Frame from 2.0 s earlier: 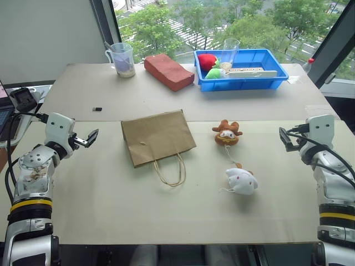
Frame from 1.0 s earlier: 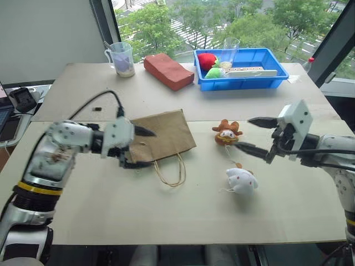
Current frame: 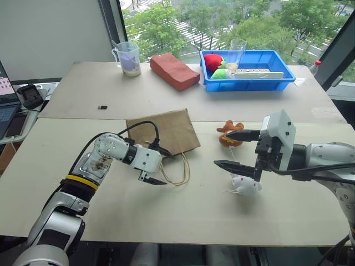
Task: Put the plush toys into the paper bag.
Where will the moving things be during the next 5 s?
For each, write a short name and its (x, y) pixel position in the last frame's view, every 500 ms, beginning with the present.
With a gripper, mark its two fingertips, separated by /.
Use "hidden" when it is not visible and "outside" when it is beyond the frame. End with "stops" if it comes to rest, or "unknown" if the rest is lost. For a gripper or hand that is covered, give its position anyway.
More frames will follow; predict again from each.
brown paper bag: (160, 137) (160, 137) (160, 137) (163, 136) (163, 135) (164, 134) (159, 138) (146, 151) (144, 145) (142, 138) (144, 134)
left gripper: (175, 158)/(168, 183) (177, 152)/(168, 177) (179, 156)/(169, 181) (180, 168)/(175, 178) (179, 161)/(178, 163) (181, 139)/(181, 142) (186, 129)/(186, 132) (186, 126)/(186, 129) (177, 112)/(177, 114) (168, 101)/(168, 103) (169, 112)/(169, 115)
right gripper: (225, 135)/(214, 162) (225, 135)/(214, 161) (225, 131)/(213, 158) (226, 131)/(213, 156) (227, 137)/(215, 162) (210, 146)/(202, 160) (178, 146)/(177, 149) (164, 152)/(163, 155) (165, 151)/(164, 154) (167, 151)/(166, 153) (172, 130)/(169, 135)

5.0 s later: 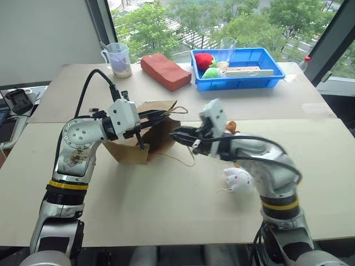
white plush toy: (243, 181) (243, 180) (226, 166) (186, 139) (159, 138) (161, 137) (159, 136) (159, 136) (159, 136) hidden hidden
brown plush toy: (227, 134) (227, 134) (227, 134) (227, 134) (227, 134) (227, 133) (225, 132) (209, 134) (177, 138) (161, 141) (162, 143)
left gripper: (169, 112)/(169, 115) (172, 115)/(172, 118) (175, 113)/(175, 116) (177, 112)/(177, 115) (181, 111)/(181, 113) (180, 109)/(180, 112) (177, 110)/(178, 112) (177, 109)/(177, 111) (180, 109)/(180, 111) stops
right gripper: (172, 130)/(169, 135) (242, 158)/(231, 175) (230, 163)/(224, 175) (190, 141)/(185, 147) (157, 138)/(151, 145) (174, 129)/(163, 144) (220, 131)/(212, 140) (209, 131)/(206, 135) (177, 134)/(174, 139) (160, 134)/(155, 142) (175, 135)/(164, 153)

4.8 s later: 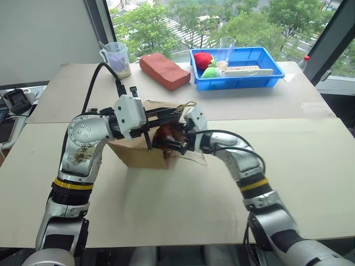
brown paper bag: (148, 136) (148, 137) (155, 134) (175, 130) (183, 132) (184, 134) (187, 134) (193, 128) (197, 126) (198, 146) (199, 161)
white plush toy: hidden (159, 136) (166, 128) hidden hidden hidden hidden hidden hidden hidden hidden
brown plush toy: (164, 140) (160, 147) (166, 137) (177, 134) hidden hidden hidden hidden hidden hidden hidden
left gripper: (182, 110)/(182, 112) (180, 108)/(180, 111) (181, 98)/(182, 101) (189, 88)/(189, 90) (182, 85)/(187, 99) (174, 100)/(183, 122) (173, 122)/(185, 144) (174, 130)/(180, 140) (172, 129)/(173, 131) (167, 139)/(169, 144) (164, 144)/(168, 158)
right gripper: (168, 126)/(155, 142) (186, 149)/(178, 169) (194, 139)/(191, 146) (200, 128)/(198, 130) (194, 122)/(193, 125) (191, 119)/(186, 127) (194, 114)/(182, 133) (206, 109)/(192, 133) (228, 92)/(215, 122) (240, 104)/(233, 135) (243, 122)/(240, 151)

